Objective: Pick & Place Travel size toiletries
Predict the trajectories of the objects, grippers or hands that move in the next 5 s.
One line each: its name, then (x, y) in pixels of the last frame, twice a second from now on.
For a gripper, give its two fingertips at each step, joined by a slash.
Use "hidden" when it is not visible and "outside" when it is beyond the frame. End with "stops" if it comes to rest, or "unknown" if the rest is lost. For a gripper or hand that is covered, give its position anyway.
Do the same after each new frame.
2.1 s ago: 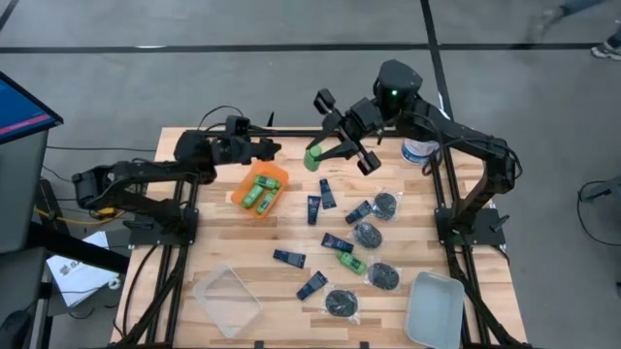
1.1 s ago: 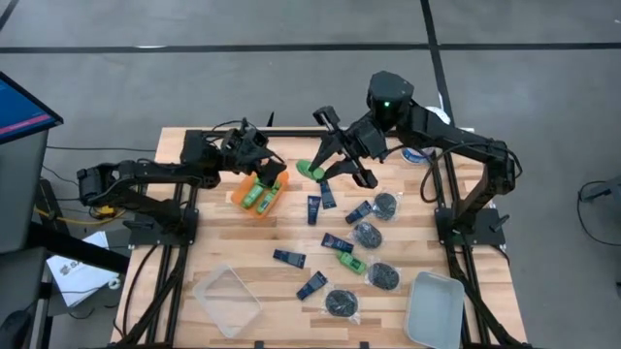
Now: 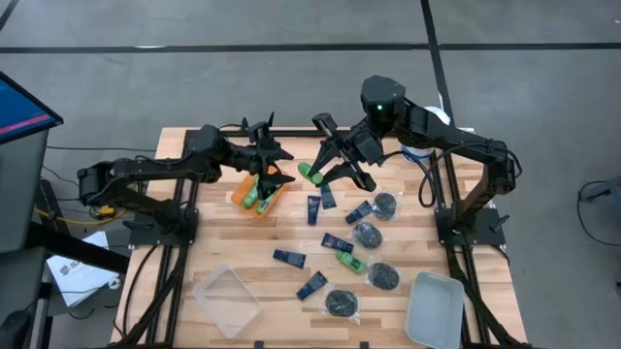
green bottle: (310, 174) (313, 177) (315, 180) (320, 186) (323, 183) (322, 174) (315, 150) (306, 134) (295, 143) (295, 146) (297, 149)
robot's left gripper: (294, 179)/(293, 159) (302, 180)/(302, 159) (309, 185)/(310, 165) (306, 190)/(311, 170) (308, 192)/(310, 176) (312, 180)/(307, 170) (303, 163)/(289, 165) (292, 150)/(279, 158) (299, 153)/(285, 160) (297, 155)/(279, 164) (293, 156)/(274, 164)
robot's right gripper: (316, 184)/(311, 177) (317, 185)/(312, 178) (321, 192)/(315, 186) (327, 197)/(321, 191) (329, 195)/(322, 189) (327, 181)/(321, 174) (315, 143)/(310, 134) (307, 117)/(303, 110) (294, 129)/(289, 123) (288, 133)/(283, 127) (290, 136)/(284, 130)

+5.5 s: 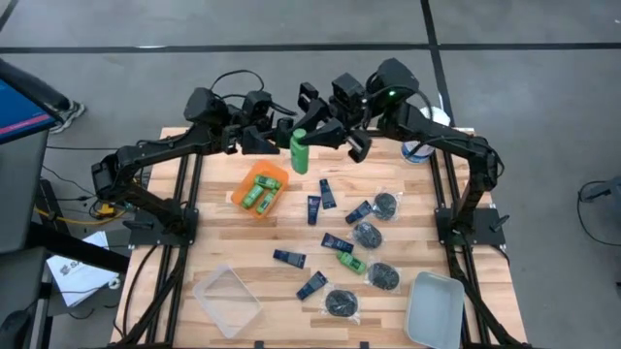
green bottle: (300, 151) (314, 139) (314, 134) (306, 138) (297, 144) (297, 142) (297, 142) (296, 139) (292, 132) (284, 135) (276, 158)
robot's left gripper: (297, 148)/(280, 151) (301, 133)/(287, 134) (305, 127)/(293, 118) (309, 128)/(300, 118) (309, 133)/(300, 124) (310, 138)/(302, 129) (309, 138)/(303, 131) (308, 135)/(302, 128) (307, 127)/(300, 121) (292, 127)/(285, 125) (288, 162)/(284, 161)
robot's right gripper: (300, 139)/(294, 133) (314, 142)/(310, 132) (310, 154)/(307, 147) (309, 158)/(306, 153) (294, 165)/(291, 162) (294, 165)/(291, 161) (295, 165)/(291, 160) (293, 162)/(287, 152) (293, 170)/(286, 152) (329, 160)/(326, 135) (349, 160)/(345, 137)

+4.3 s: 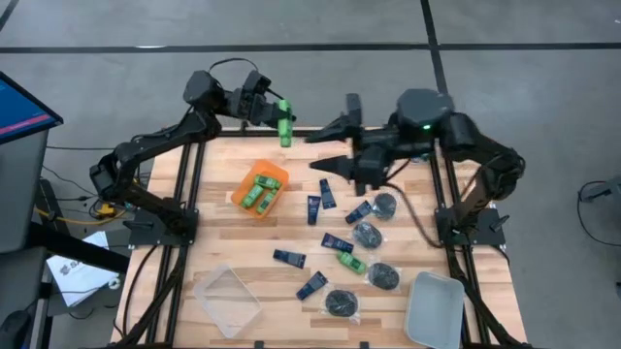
green bottle: (285, 123) (283, 152) (261, 161) (237, 151) (243, 169) (249, 187) (252, 198) stops
robot's left gripper: (295, 120)/(289, 116) (292, 149)/(288, 149) (266, 155)/(258, 157) (251, 133)/(251, 139) (258, 166)/(265, 170) (262, 185)/(270, 189) (261, 187)/(269, 192) (261, 185)/(272, 195) (257, 170)/(268, 178) (251, 162)/(260, 170) (252, 163)/(261, 172)
robot's right gripper: (310, 164)/(306, 141) (347, 158)/(344, 134) (351, 162)/(347, 141) (352, 162)/(348, 143) (352, 164)/(349, 145) (353, 166)/(350, 148) (353, 164)/(349, 146) (355, 164)/(352, 140) (361, 162)/(368, 145) (360, 230)/(365, 214) (355, 259)/(362, 243)

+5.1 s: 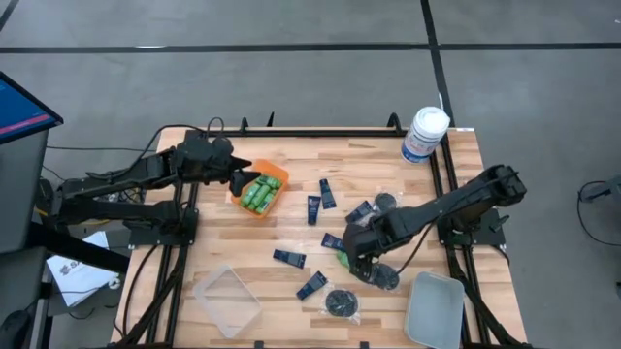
green bottle: (351, 262) (351, 262) (350, 259) (349, 257) (346, 249) (332, 217) (318, 185) (310, 166) stops
robot's left gripper: (253, 164)/(261, 173) (253, 165)/(261, 175) (253, 165)/(261, 175) (253, 165)/(261, 175) (254, 163)/(262, 174) (266, 150)/(266, 163) (293, 149)/(290, 165) (306, 152)/(299, 169) (305, 151)/(299, 168) (313, 150)/(307, 167) (312, 155)/(309, 163)
robot's right gripper: (355, 262)/(362, 246) (357, 270)/(364, 252) (356, 271)/(362, 255) (358, 268)/(361, 259) (348, 254)/(351, 244) (318, 200)/(321, 190) (308, 177)/(311, 166) stops

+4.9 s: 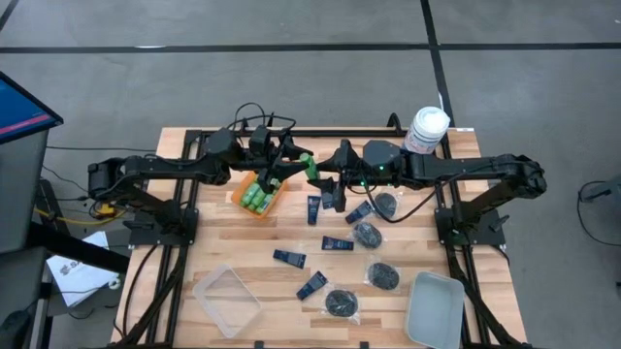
green bottle: (310, 168) (310, 169) (303, 164) (278, 169) (264, 177) stops
robot's left gripper: (313, 155)/(309, 164) (313, 156)/(309, 164) (307, 152)/(305, 159) (273, 154)/(277, 161) (269, 166)/(275, 172) (266, 168)/(274, 175) (268, 157)/(280, 167) (273, 188)/(275, 205) (280, 222)/(281, 240) (277, 204)/(278, 221) (274, 195)/(276, 212)
robot's right gripper: (308, 181)/(310, 169) (308, 182)/(310, 169) (320, 190)/(324, 172) (331, 193)/(335, 176) (330, 196)/(335, 179) (331, 197)/(335, 179) (339, 195)/(346, 180) (360, 220)/(366, 203) (384, 244)/(390, 228) (381, 259)/(387, 244) (370, 221)/(381, 209)

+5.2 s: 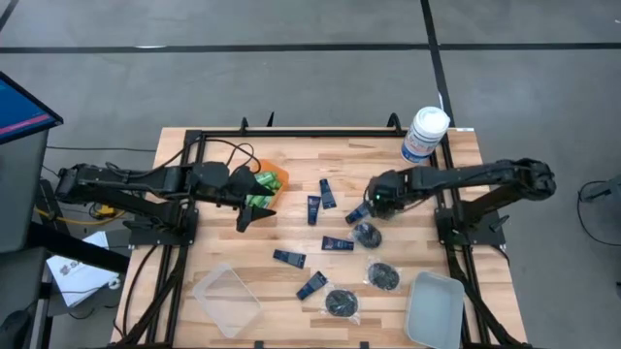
round black item in plastic wrap: (385, 205) (384, 206) (380, 205) (379, 205) (365, 189) (350, 173) (346, 174) (344, 176) (342, 177) stops
robot's left gripper: (274, 195)/(276, 212) (274, 194)/(276, 211) (275, 193)/(277, 210) (275, 192)/(277, 209) (282, 168)/(287, 180) (304, 165)/(309, 170) (322, 166)/(325, 168) (331, 160)/(335, 164) (332, 162)/(336, 166) (333, 162)/(334, 163) (333, 169)/(334, 169)
robot's right gripper: (379, 207)/(395, 201) (387, 201)/(403, 199) (383, 203)/(394, 202) (387, 200)/(388, 200) (378, 190)/(378, 190) (358, 165)/(358, 165) (355, 166)/(355, 166) (353, 170)/(353, 170) (350, 168)/(350, 168) (350, 170)/(350, 170) (346, 174)/(347, 173)

